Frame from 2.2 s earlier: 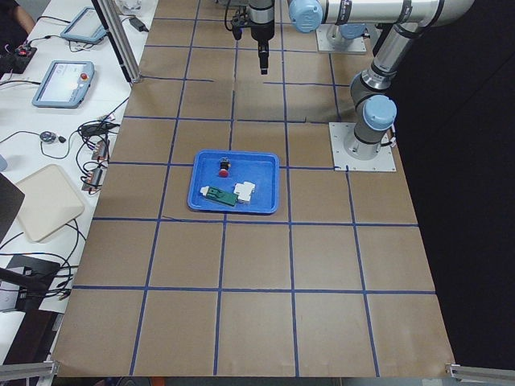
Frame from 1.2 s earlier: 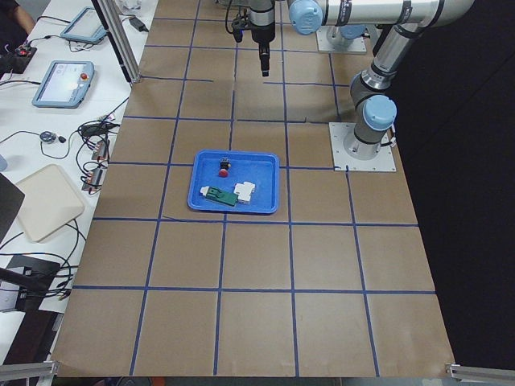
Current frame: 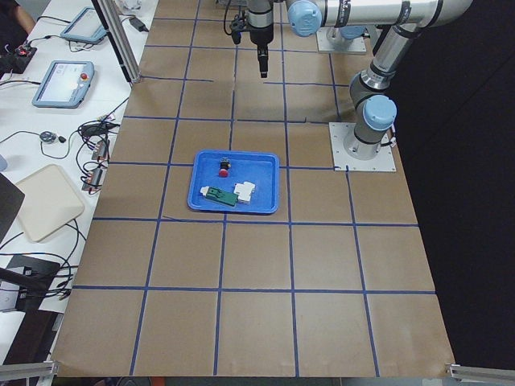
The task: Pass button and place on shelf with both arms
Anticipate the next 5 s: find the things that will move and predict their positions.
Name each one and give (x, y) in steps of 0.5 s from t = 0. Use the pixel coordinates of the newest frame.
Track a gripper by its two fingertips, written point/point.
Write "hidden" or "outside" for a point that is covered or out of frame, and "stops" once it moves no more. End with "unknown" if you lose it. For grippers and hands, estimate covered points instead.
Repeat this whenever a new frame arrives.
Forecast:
robot's left gripper: (264, 78)/(263, 61) (260, 92)/(256, 75) (259, 97)/(254, 79) (253, 112)/(244, 94) (245, 137)/(227, 121) (235, 152)/(213, 142) (231, 162)/(208, 159) (229, 169)/(206, 169) (232, 170)/(210, 171) (235, 170)/(213, 171) (238, 170)/(216, 171)

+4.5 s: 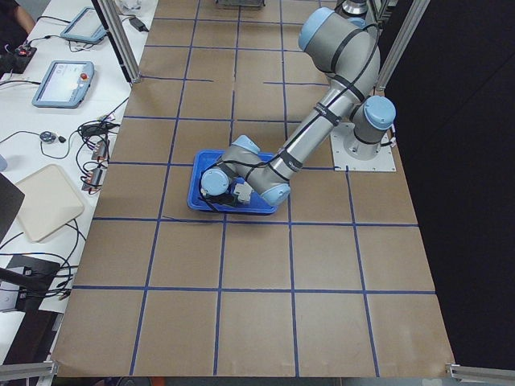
robot's left gripper: (235, 170)/(214, 171) (238, 170)/(216, 172) (233, 170)/(223, 171) (232, 165)/(223, 165) (227, 127)/(217, 127) (235, 79)/(226, 78) (246, 41)/(237, 40) (250, 28)/(241, 28) (248, 22)/(239, 22) (253, 20)/(244, 20) (253, 19)/(245, 19)
robot's right gripper: outside outside outside outside outside outside outside outside outside (256, 1)/(237, 1) (260, 7)/(240, 9)

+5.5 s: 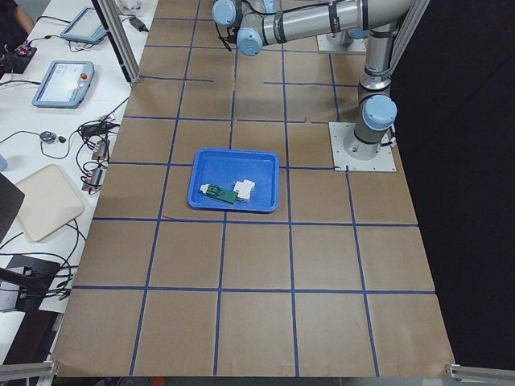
robot's left gripper: (254, 19)/(245, 19) (254, 18)/(245, 18) (254, 17)/(245, 17) (254, 17)/(245, 17) (254, 17)/(245, 17) (254, 17)/(244, 17) (256, 16)/(236, 17) (240, 49)/(219, 47) (238, 99)/(219, 91) (239, 94)/(231, 78) (246, 82)/(243, 66)
robot's right gripper: (261, 6)/(241, 6) (259, 9)/(239, 7) (259, 12)/(239, 11) (260, 14)/(241, 13) (254, 15)/(245, 15) (253, 15)/(244, 14) (253, 15)/(244, 14) (243, 0)/outside outside outside outside

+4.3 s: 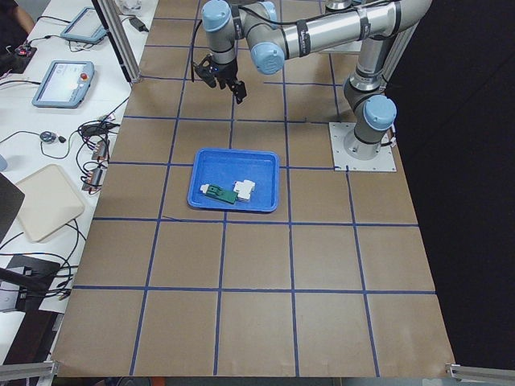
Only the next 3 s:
robot's left gripper: (240, 103)/(224, 90) (243, 85)/(239, 68) (250, 81)/(249, 64) (255, 76)/(256, 59) stops

